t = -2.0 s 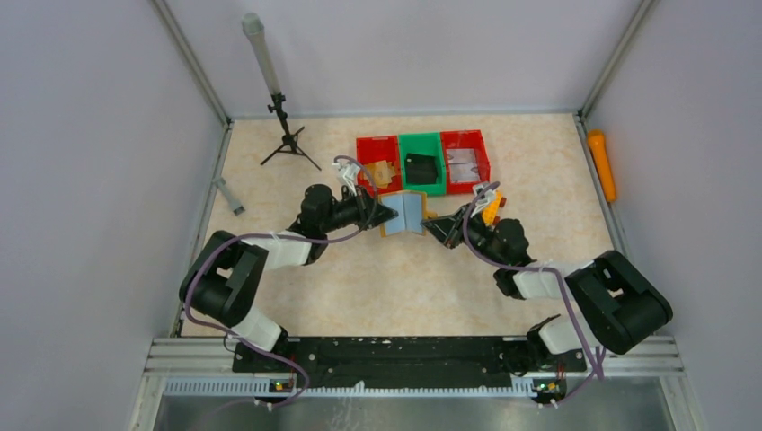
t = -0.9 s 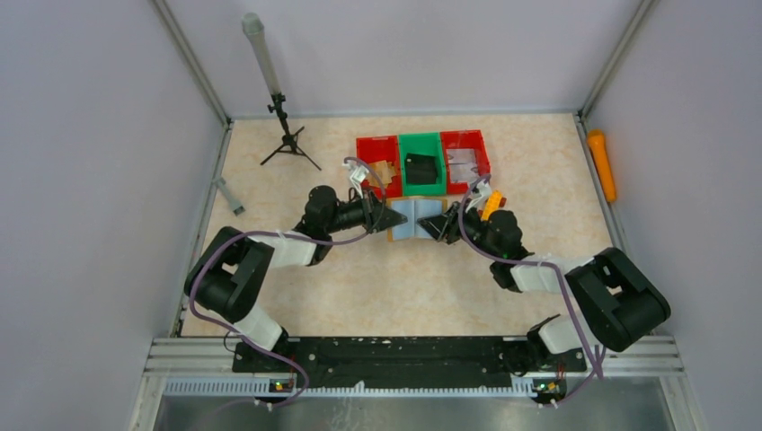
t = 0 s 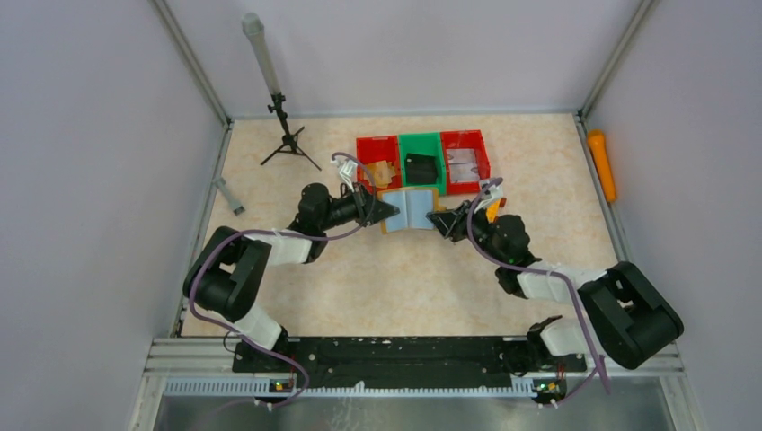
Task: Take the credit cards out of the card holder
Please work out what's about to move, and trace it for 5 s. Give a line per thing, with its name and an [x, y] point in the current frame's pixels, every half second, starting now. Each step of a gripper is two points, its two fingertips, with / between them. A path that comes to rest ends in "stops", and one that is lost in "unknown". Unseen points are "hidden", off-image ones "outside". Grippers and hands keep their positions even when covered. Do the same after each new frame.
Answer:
robot's left gripper: [398, 209]/[398, 209] [399, 207]/[400, 208] [408, 213]/[409, 214] [404, 215]/[415, 219] [404, 218]/[420, 225] [399, 215]/[418, 225] [393, 214]/[408, 218] [370, 212]/[391, 213] [384, 212]/[401, 214] [399, 214]/[399, 214] [408, 221]/[408, 221]
robot's right gripper: [428, 213]/[433, 212] [429, 214]/[431, 214] [425, 220]/[427, 219] [424, 221]/[425, 220] [423, 223]/[424, 223] [422, 221]/[423, 221] [422, 221]/[424, 220] [425, 220]/[426, 220] [424, 221]/[425, 220] [417, 224]/[418, 224] [415, 229]/[417, 229]

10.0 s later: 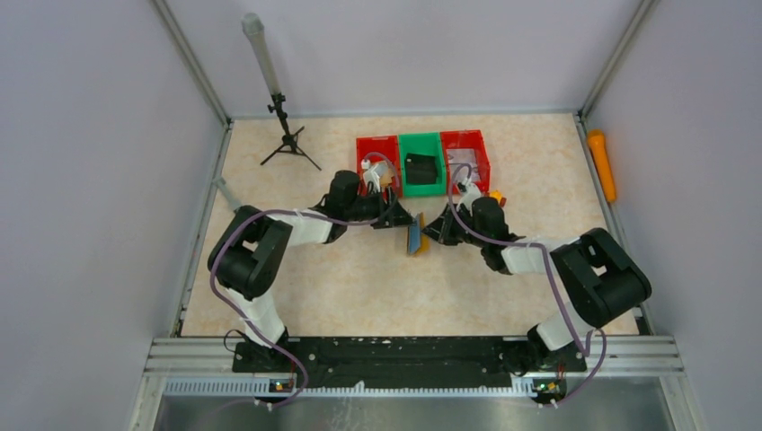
tan card holder with blue sleeves: [417, 235] [416, 236] [414, 234] [411, 233] [407, 233] [405, 233] [403, 232] [402, 230] [406, 230] stops
robot's left gripper: [408, 223]/[417, 222] [409, 228]/[417, 227] [412, 225]/[418, 225] [400, 227]/[405, 228] [387, 232]/[401, 235] [377, 225]/[393, 223] [388, 223]/[392, 222] [387, 229]/[390, 229] [371, 217]/[380, 216] [355, 210]/[372, 209] [318, 201]/[350, 199]
robot's right gripper: [423, 230]/[424, 230] [420, 231]/[421, 231] [420, 229]/[421, 229] [420, 227]/[421, 227] [421, 227]/[422, 227] [422, 226]/[426, 225] [408, 229]/[413, 228] [401, 236]/[407, 235] [402, 231]/[409, 230] [415, 229]/[422, 227] [448, 210]/[477, 207]

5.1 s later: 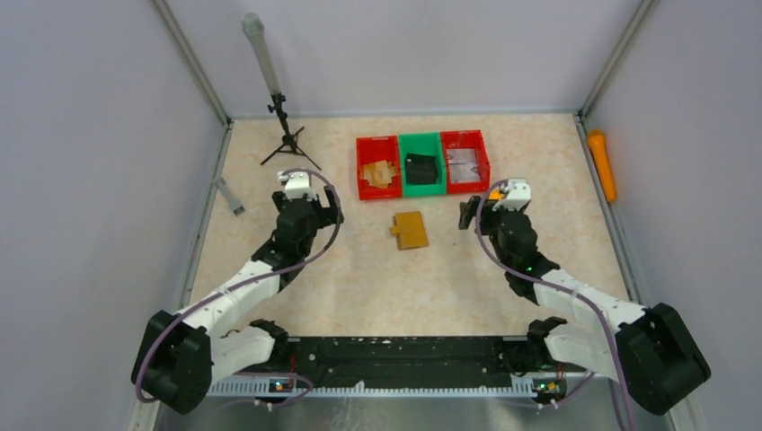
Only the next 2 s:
robot's left gripper: [303, 202]/[336, 198] [260, 216]/[293, 208] [250, 214]/[282, 205] [259, 207]/[291, 201] [260, 207]/[292, 202]
robot's right gripper: [464, 203]/[495, 203] [513, 213]/[546, 220] [515, 210]/[549, 216] [519, 204]/[552, 211] [518, 204]/[552, 212]

